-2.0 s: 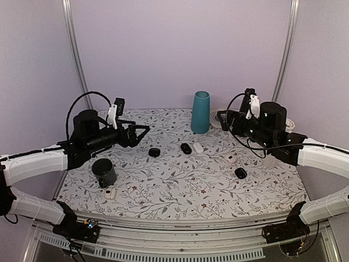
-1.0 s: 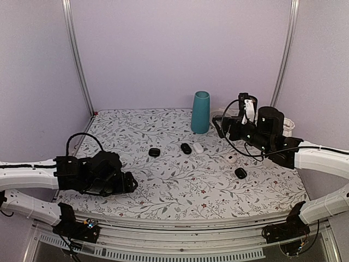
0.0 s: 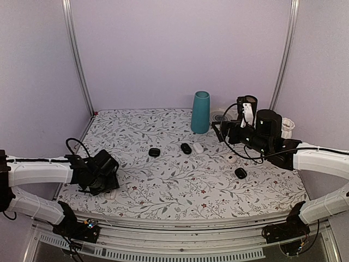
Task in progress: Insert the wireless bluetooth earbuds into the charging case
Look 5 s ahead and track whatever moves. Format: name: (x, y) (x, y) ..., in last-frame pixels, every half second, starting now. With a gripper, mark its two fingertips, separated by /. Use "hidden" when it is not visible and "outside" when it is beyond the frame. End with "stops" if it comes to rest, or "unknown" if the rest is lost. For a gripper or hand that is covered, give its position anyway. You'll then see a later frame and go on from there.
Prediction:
white charging case: (111, 193) hidden hidden hidden (167, 161) (182, 138) (188, 126) (191, 122) (192, 118) (199, 111) (205, 110)
robot's left gripper: (103, 188)/(117, 184) (107, 193)/(120, 190) (111, 192)/(121, 190) (133, 185)/(143, 184) (163, 160)/(171, 157) (181, 135)/(187, 128) (186, 124)/(190, 115) (190, 124)/(194, 115) (191, 120)/(195, 112) (192, 119)/(197, 108) (171, 122)/(178, 111)
robot's right gripper: (213, 123)/(231, 122) (214, 126)/(232, 124) (216, 126)/(234, 125) (216, 128)/(234, 126) (208, 142)/(223, 140) (193, 146)/(209, 143) (187, 135)/(204, 133) (187, 128)/(202, 127) (188, 123)/(197, 122) (193, 118)/(198, 117) (210, 109)/(214, 107)

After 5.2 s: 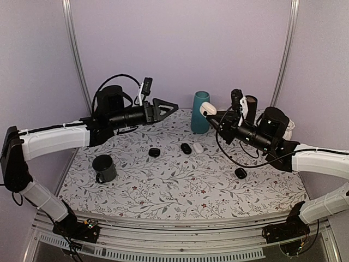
white charging case: (208, 110) (199, 119) (194, 123) (193, 124) (190, 126) (190, 124) (191, 122) (192, 124) (193, 125) (195, 125) (196, 125)
robot's left gripper: (170, 111)/(178, 108) (181, 108)/(185, 121) (184, 114)/(190, 129) (182, 110)/(189, 121) (182, 108)/(189, 116) (171, 109)/(178, 117) (156, 135)/(167, 140) (144, 163)/(155, 164) (132, 170)/(142, 171) (127, 173)/(135, 174) (123, 174)/(131, 176)
robot's right gripper: (207, 117)/(210, 114) (200, 126)/(201, 123) (196, 132)/(196, 128) (194, 134)/(194, 130) (192, 134)/(193, 130) (193, 130)/(194, 127) (193, 132)/(194, 128) (194, 133)/(195, 130) (194, 133)/(196, 129) (197, 134)/(198, 130) (198, 135)/(199, 132)

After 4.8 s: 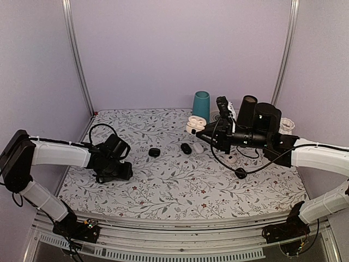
white charging case: (196, 125) (198, 126) (198, 126) (198, 127) (199, 126) (199, 126) (198, 127) (194, 129) (188, 128) (185, 122) (186, 114)
white earbud: (131, 181) (131, 181) (131, 181) hidden hidden hidden hidden hidden (158, 108) (169, 103) (178, 106)
robot's left gripper: (124, 173)/(132, 175) (123, 176)/(131, 178) (125, 176)/(132, 177) (126, 178)/(133, 179) (127, 177)/(132, 178) (127, 177)/(131, 178) (129, 175)/(132, 176) (137, 145)/(139, 145) (154, 103)/(157, 104) (169, 95)/(171, 96) (177, 98)/(179, 101)
robot's right gripper: (197, 134)/(198, 130) (199, 135)/(200, 131) (199, 134)/(201, 131) (200, 135)/(201, 132) (200, 135)/(201, 132) (200, 135)/(201, 132) (200, 135)/(201, 132) (195, 140)/(197, 137) (190, 136)/(191, 134) (186, 130)/(187, 128) (185, 122)/(187, 120)

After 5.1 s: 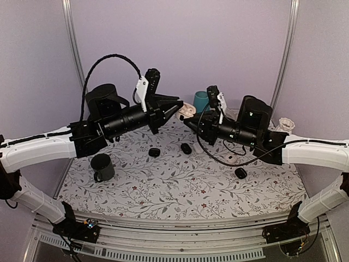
robot's left gripper: (179, 100)/(182, 103) (178, 99)/(180, 101) (180, 101)/(182, 103) (179, 100)/(181, 102) (180, 102)/(182, 104) (179, 103)/(181, 105) (178, 103)/(182, 108) (178, 104)/(183, 110) (173, 104)/(182, 114) (154, 103)/(160, 111) (167, 121)/(166, 131)

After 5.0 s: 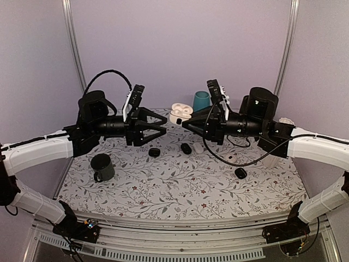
white charging case: (181, 114) (176, 117) (175, 116) (174, 116) (171, 117) (164, 121) (140, 105) (130, 103) (127, 104) (123, 102) (119, 102)
white earbud: (177, 112) (172, 116) (171, 115) (170, 115) (168, 116) (160, 120) (137, 105) (127, 102) (124, 103) (120, 102) (116, 101)
robot's left gripper: (167, 121)/(166, 131) (172, 118)/(171, 127) (174, 123)/(173, 129) (174, 123)/(173, 128) (171, 125)/(171, 129) (164, 128)/(165, 132) (140, 111)/(142, 113) (130, 109)/(133, 111) (127, 110)/(130, 112) (124, 109)/(127, 111) (120, 108)/(123, 110)
robot's right gripper: (183, 124)/(184, 120) (178, 128)/(178, 124) (178, 126)/(178, 123) (177, 126)/(177, 123) (174, 126)/(175, 123) (171, 129)/(174, 120) (168, 139)/(175, 129) (156, 170)/(162, 161) (147, 180)/(150, 168) (142, 184)/(143, 173) (143, 186)/(143, 178)

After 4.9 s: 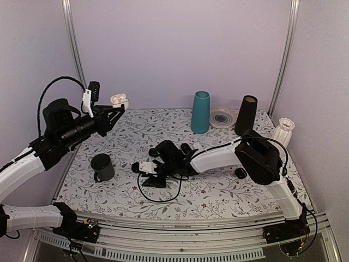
white charging case: (119, 102) (120, 102) (121, 103) (122, 103) (129, 107) (143, 110) (159, 113) (169, 112) (173, 112) stops
white earbud: (116, 101) (117, 102) (118, 102) (118, 103) (125, 106) (140, 109) (155, 112) (166, 111) (170, 111) stops
white earbud: hidden hidden hidden hidden hidden (170, 113) (176, 103) (179, 101) (180, 100) (178, 102) (177, 103)
robot's left gripper: (120, 108)/(123, 110) (121, 109)/(124, 110) (121, 109)/(124, 111) (122, 109)/(125, 110) (129, 113)/(132, 114) (143, 115)/(146, 117) (159, 117)/(162, 120) (170, 119)/(172, 121) (174, 118)/(176, 121) stops
robot's right gripper: (143, 186)/(143, 177) (143, 185)/(143, 179) (144, 183)/(144, 180) (152, 176)/(152, 174) (159, 143)/(161, 142) (171, 114)/(173, 113) (176, 105)/(177, 104) (180, 103)/(181, 102) (181, 101)/(182, 100) (179, 103)/(180, 102) (179, 104)/(180, 102)

